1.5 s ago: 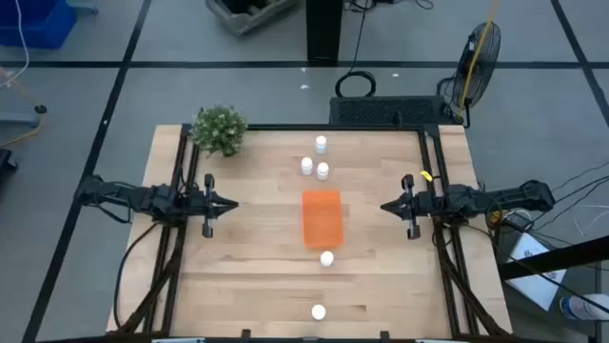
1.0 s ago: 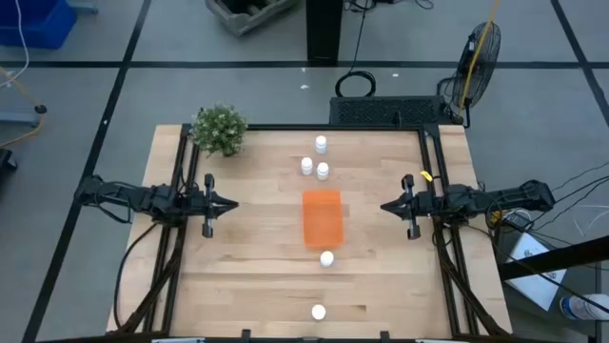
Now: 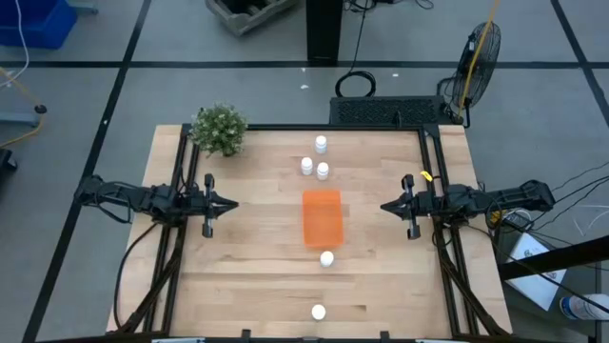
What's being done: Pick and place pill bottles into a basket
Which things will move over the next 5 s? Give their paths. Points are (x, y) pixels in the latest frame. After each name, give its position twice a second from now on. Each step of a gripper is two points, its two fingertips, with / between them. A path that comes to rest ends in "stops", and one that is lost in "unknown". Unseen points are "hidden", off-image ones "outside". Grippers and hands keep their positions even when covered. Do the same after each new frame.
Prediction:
robot's right gripper: (380, 208)/(380, 208) (380, 208)/(380, 208) (380, 208)/(380, 208) (386, 199)/(386, 199) (379, 184)/(379, 184) (348, 169)/(348, 169) (324, 137)/(331, 131) (311, 141)/(324, 132) (315, 143)/(328, 134) (315, 147)/(329, 138) (313, 150)/(326, 141)

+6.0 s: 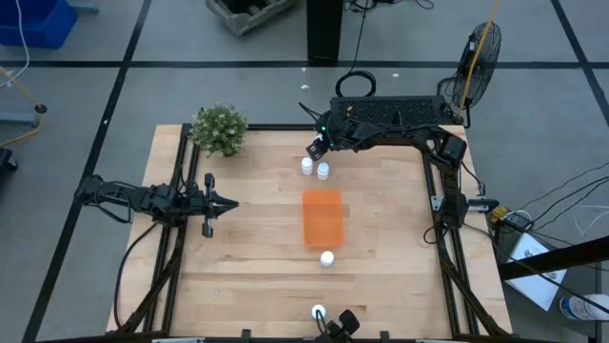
white pill bottle: (321, 143) (324, 142) (328, 142) (326, 171) (332, 202) (332, 222) hidden hidden hidden hidden (341, 237)
robot's right gripper: (316, 143)/(322, 138) (318, 141)/(324, 137) (325, 140)/(331, 135) (323, 173)/(329, 166) (330, 207)/(335, 199) (328, 224)/(334, 217) (327, 230)/(333, 223) (327, 233)/(333, 224) (324, 235)/(332, 222) (321, 228)/(328, 214) (316, 189)/(324, 176)

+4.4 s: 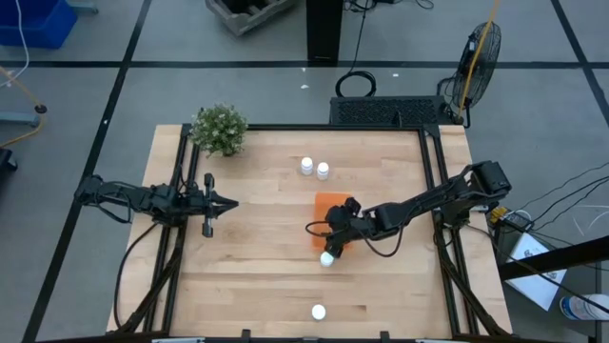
white pill bottle: (323, 171) (323, 171) (323, 171) (323, 171) (323, 170) (326, 165) (327, 176) (327, 194) hidden hidden (323, 212)
robot's right gripper: (321, 232)/(328, 218) (315, 197)/(323, 183) (321, 167)/(330, 156) (319, 169)/(328, 157) (318, 172)/(326, 161) (322, 167)/(326, 161) (329, 173)/(334, 165) (324, 202)/(327, 194) (322, 208)/(326, 200) (321, 213)/(325, 205) (319, 215)/(325, 203)

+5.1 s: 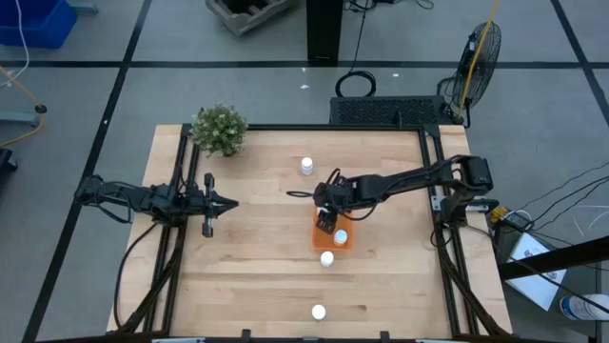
robot's left gripper: (238, 203)/(238, 205) (238, 203)/(238, 205) (238, 203)/(238, 205) (238, 203)/(238, 205) (235, 200)/(235, 201) (227, 204)/(226, 206) (254, 250)/(253, 251) (289, 305)/(288, 307) (322, 304)/(317, 323) (323, 293)/(318, 319) (327, 297)/(322, 322)
robot's right gripper: (319, 214)/(325, 201) (330, 210)/(332, 204) (355, 223)/(355, 223) (381, 216)/(381, 216) (387, 206)/(387, 206) stops

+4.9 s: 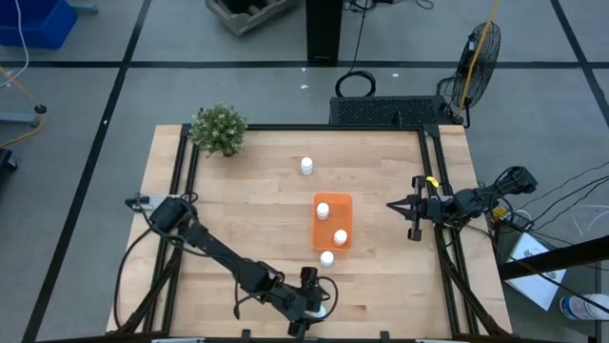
white pill bottle: (319, 312) (319, 312) (318, 311) (319, 300) (320, 284) (324, 248) (325, 229) (323, 233) (322, 237) stops
robot's left gripper: (328, 297)/(323, 322) (326, 299)/(322, 320) (324, 305)/(321, 316) (325, 302)/(322, 314) (327, 272)/(325, 286) (332, 227)/(333, 239) (329, 221)/(330, 232) (327, 225)/(328, 237) (328, 230)/(329, 233) (333, 241)/(333, 242) (316, 263)/(314, 279)

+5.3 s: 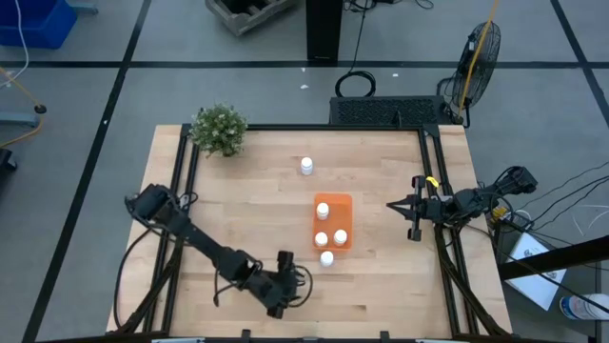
robot's left gripper: (305, 276)/(302, 295) (287, 254)/(288, 268) (284, 201)/(286, 214) (285, 162)/(290, 174) (302, 155)/(306, 166) (303, 157)/(307, 168) (302, 156)/(306, 167) (301, 159)/(304, 169) (306, 161)/(310, 171) (315, 156)/(319, 166) (317, 157)/(321, 167)

